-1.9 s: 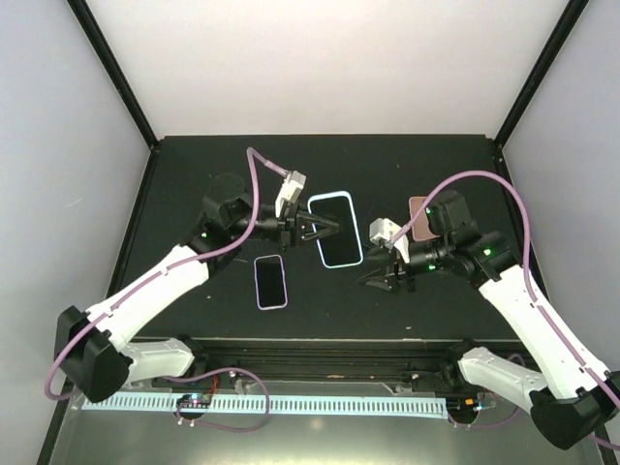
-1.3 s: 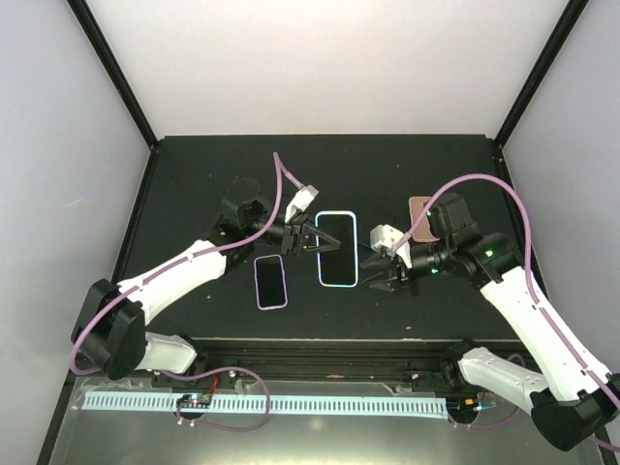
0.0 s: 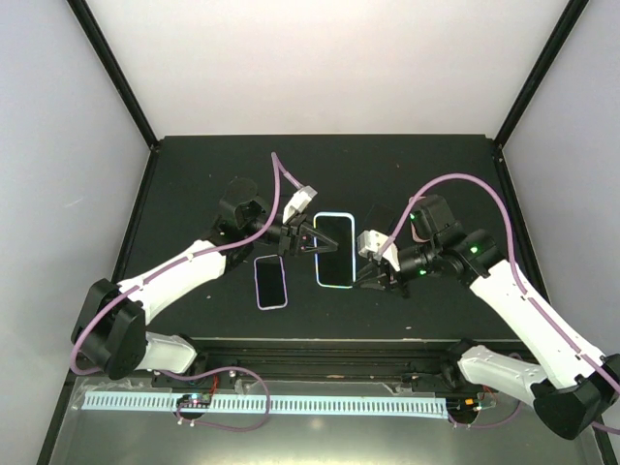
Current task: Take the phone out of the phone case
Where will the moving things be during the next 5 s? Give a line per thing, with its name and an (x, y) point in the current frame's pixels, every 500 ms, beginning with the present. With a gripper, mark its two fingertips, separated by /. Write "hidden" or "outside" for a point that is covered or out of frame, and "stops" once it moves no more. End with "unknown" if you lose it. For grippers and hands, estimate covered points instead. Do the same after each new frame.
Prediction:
light blue phone case: (335, 250) (334, 248) (338, 249) (338, 246) (336, 245) (333, 241) (332, 230) (341, 229) (353, 253) (345, 251) (339, 250)
silver-edged phone: (335, 250) (334, 248) (338, 249) (338, 246) (336, 245) (333, 241) (332, 230) (340, 229) (351, 252) (343, 251) (338, 250)
robot's left gripper: (337, 244)/(336, 246) (337, 244)/(336, 246) (341, 246)/(340, 247) (342, 243)/(341, 245) (341, 243)/(340, 245) (338, 241)/(337, 243) (335, 221)/(335, 223) (294, 214)/(313, 219) (310, 256)/(329, 268) (338, 269)/(355, 286) (327, 266)/(344, 279)
robot's right gripper: (354, 285)/(354, 279) (355, 281)/(355, 276) (359, 275)/(359, 271) (357, 272)/(359, 262) (351, 267)/(357, 255) (337, 267)/(341, 259) (335, 246)/(336, 245) (346, 250)/(347, 250) (356, 271)/(358, 271) (349, 272)/(350, 273) (345, 272)/(346, 272)

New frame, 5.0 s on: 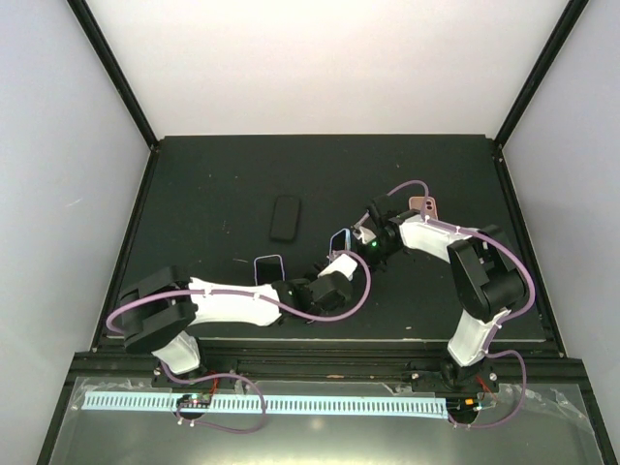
light blue phone case: (339, 250) (339, 249) (340, 246) (340, 244) (342, 240) (389, 206) (424, 211) (432, 212) (448, 205) (473, 194) (458, 216)
silver-edged phone: (338, 250) (338, 249) (337, 247) (334, 246) (327, 235) (309, 227) (320, 215) stops
robot's left gripper: (326, 265)/(343, 279) (328, 265)/(346, 279) (323, 258)/(339, 269) (330, 261)/(331, 262) (318, 254)/(319, 254) (296, 250)/(298, 250) (321, 225)/(322, 226) (325, 224)/(326, 226) (319, 228)/(332, 244) (315, 243)/(335, 259) (310, 256)/(329, 271)
robot's right gripper: (345, 272)/(346, 272) (345, 272)/(347, 273) (342, 267)/(344, 267) (337, 263)/(339, 264) (344, 255)/(345, 255) (392, 226)/(393, 226) (440, 224)/(441, 225) (434, 231)/(435, 231) (455, 219)/(457, 219) (482, 215)/(484, 215) (466, 232)/(468, 232)

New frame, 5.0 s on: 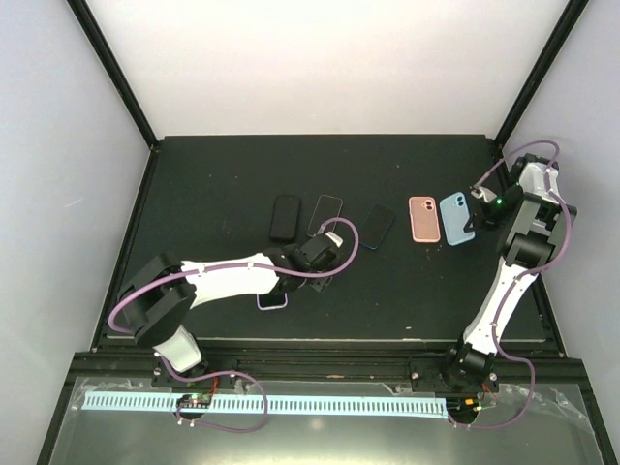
light blue phone case: (457, 218) (446, 221) (446, 225) (446, 225) (446, 225) (446, 225) (446, 225) (446, 225) (446, 225) hidden (446, 225)
black phone case: (285, 218) (285, 218) (285, 218) (285, 218) (285, 218) (285, 218) (283, 224) (281, 230) (311, 223) (341, 233) (343, 233)
black phone: (285, 218) (285, 218) (285, 218) (285, 218) (285, 218) (285, 218) (283, 224) (281, 230) (311, 223) (341, 233) (343, 233)
robot's left gripper: (310, 256)/(330, 271) (309, 255)/(330, 270) (275, 237)/(308, 248) (270, 217)/(302, 224) (271, 214)/(300, 222) (272, 210)/(301, 218) (275, 213)/(299, 218) (274, 216)/(298, 221) (302, 213)/(329, 217) (327, 226)/(355, 226) (331, 227)/(359, 225)
robot's right gripper: (466, 232)/(467, 232) (451, 233)/(458, 236) (464, 223)/(482, 221) (419, 209)/(453, 198) (408, 221)/(438, 210) (405, 224)/(432, 216) (404, 228)/(428, 220) (404, 228)/(425, 222) (395, 224)/(414, 216) (359, 250)/(374, 238) (354, 256)/(363, 247)

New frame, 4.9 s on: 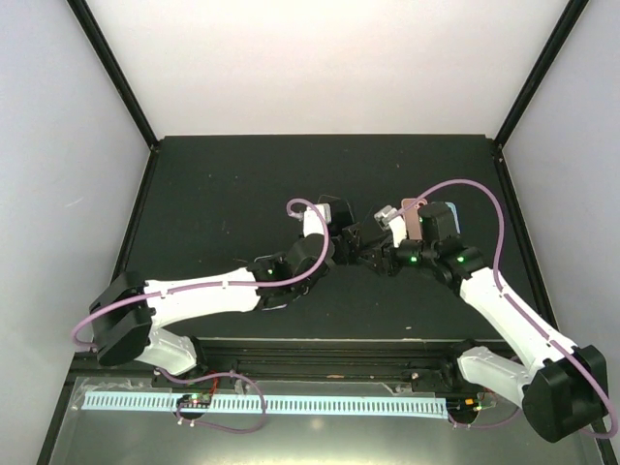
black phone case: (343, 232) (342, 233) (341, 247) (338, 261) (338, 264) (337, 265) (332, 273) (330, 284) (332, 285) stops
black phone: (343, 232) (342, 233) (341, 247) (338, 261) (338, 264) (337, 265) (332, 273) (330, 284) (332, 285) stops
robot's left gripper: (330, 226)/(359, 225) (321, 222)/(356, 218) (284, 225)/(309, 238) (310, 251)/(320, 273) (333, 252)/(335, 260) (334, 253)/(335, 256) (328, 261)/(328, 264) (330, 272)/(330, 275) (331, 271)/(330, 274) (332, 273)/(332, 276) (337, 271)/(337, 274)
robot's right gripper: (355, 256)/(365, 246) (357, 251)/(359, 250) (360, 266)/(361, 264) (359, 281)/(359, 279) (360, 283)/(360, 281) (359, 282)/(359, 279) (364, 293)/(362, 270) (369, 308)/(365, 286) (359, 317)/(355, 300) (356, 314)/(354, 306) (359, 314)/(356, 305)

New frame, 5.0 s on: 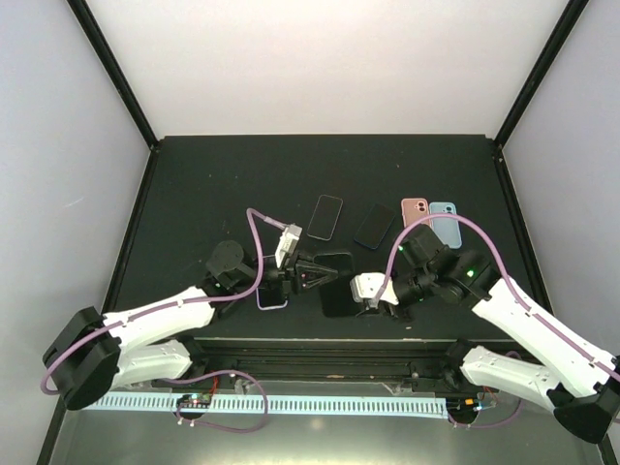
black phone case: (337, 284) (337, 282) (333, 274) (328, 262) (324, 256) (326, 247) (341, 251) (354, 264) (357, 265) (356, 263) (355, 259)
black phone: (337, 284) (337, 282) (333, 274) (328, 262) (324, 256) (326, 247) (340, 251) (352, 264) (355, 265) (354, 263) (351, 260)
robot's left gripper: (337, 271)/(337, 273) (339, 269)/(338, 271) (335, 262)/(334, 264) (328, 251)/(328, 253) (323, 244)/(323, 246) (311, 229)/(319, 235) (289, 238)/(312, 243) (325, 270)/(345, 287) (341, 273)/(360, 292) (346, 275)/(360, 290) (344, 273)/(354, 281)
robot's right gripper: (359, 314)/(357, 305) (359, 311)/(357, 302) (353, 298)/(352, 290) (346, 280)/(348, 269) (338, 274)/(338, 267) (340, 267)/(340, 265) (352, 270)/(353, 270) (364, 286)/(365, 286) (362, 285)/(363, 286) (360, 284)/(362, 284) (357, 277)/(359, 278)

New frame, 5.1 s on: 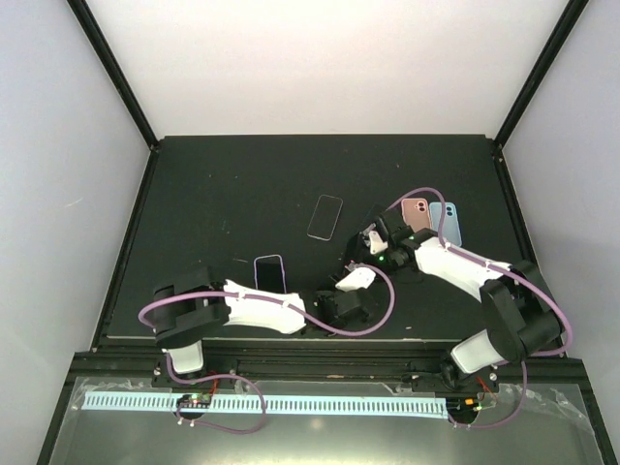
black phone case: (355, 258) (355, 256) (358, 253) (358, 248) (389, 207) (447, 211) (487, 217) (470, 223) (464, 224) (466, 228) (467, 231)
black phone: (351, 260) (347, 258) (345, 256) (331, 247) (316, 239) (314, 244) (327, 268) (333, 268) (344, 267) (353, 264) (358, 262)
robot's left gripper: (342, 272)/(351, 280) (338, 271)/(347, 276) (343, 270)/(345, 271) (321, 261)/(323, 262) (306, 253)/(307, 254) (304, 254)/(306, 256) (332, 274)/(333, 275) (333, 278)/(335, 279) (333, 278)/(334, 280) (343, 279)/(344, 280) (352, 275)/(353, 277)
robot's right gripper: (355, 276)/(357, 276) (352, 273)/(353, 274) (352, 269)/(354, 270) (357, 266)/(359, 266) (394, 228)/(396, 228) (466, 232)/(468, 231) (499, 234)/(501, 234) (475, 241)/(476, 241) (473, 240)/(474, 241) (469, 238)/(482, 242) (473, 233)/(490, 236)

